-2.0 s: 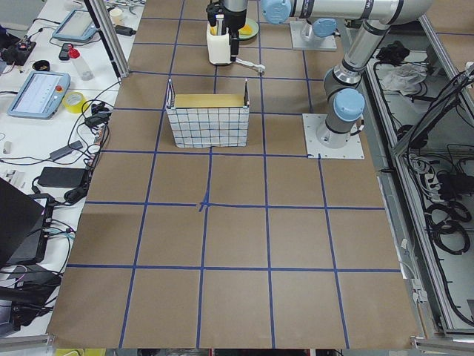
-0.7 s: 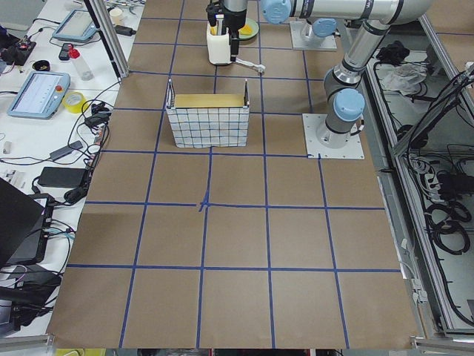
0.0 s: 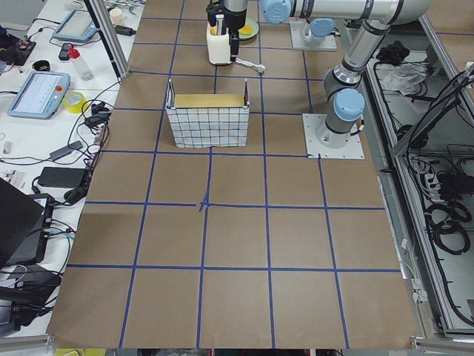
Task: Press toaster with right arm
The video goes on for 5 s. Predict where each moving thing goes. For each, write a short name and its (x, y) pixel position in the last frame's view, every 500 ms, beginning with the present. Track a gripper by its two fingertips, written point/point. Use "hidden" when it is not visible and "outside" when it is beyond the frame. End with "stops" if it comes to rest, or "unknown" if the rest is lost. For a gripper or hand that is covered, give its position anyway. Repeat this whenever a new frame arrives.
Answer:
robot's right gripper: outside outside outside outside (215, 5)/(215, 5) (220, 7)/(220, 7) (216, 7)/(216, 7) (216, 11)/(216, 11) (216, 13)/(216, 13) (217, 16)/(217, 16) (219, 17)/(219, 18)

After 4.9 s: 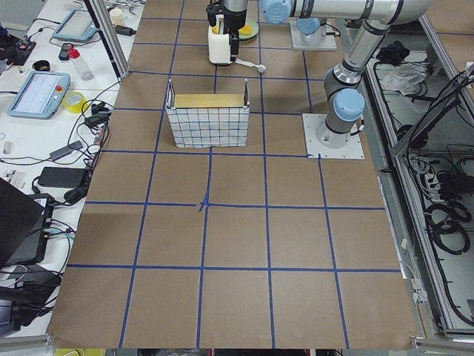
yellow bread slice: (216, 30) (216, 27) hidden hidden hidden (209, 28) (208, 26) stops
robot's right gripper: (218, 17)/(218, 17) (220, 20)/(220, 20) (222, 22)/(222, 22) (223, 24)/(223, 24) (223, 24)/(223, 24) (217, 17)/(217, 17) (216, 1)/(216, 1) outside outside outside outside

